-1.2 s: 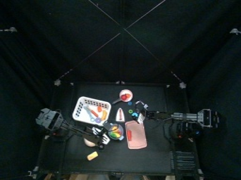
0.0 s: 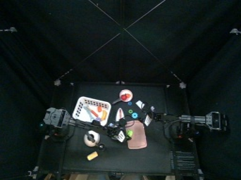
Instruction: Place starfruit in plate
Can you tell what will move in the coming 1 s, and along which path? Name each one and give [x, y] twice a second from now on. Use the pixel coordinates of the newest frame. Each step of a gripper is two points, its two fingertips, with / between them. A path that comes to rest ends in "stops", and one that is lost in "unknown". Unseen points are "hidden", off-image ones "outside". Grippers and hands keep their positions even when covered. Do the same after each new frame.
green starfruit: [129, 133] [133, 133] [134, 136]
left gripper: [130, 138]/[130, 130] [134, 136]/[134, 130] [135, 137]/[136, 133]

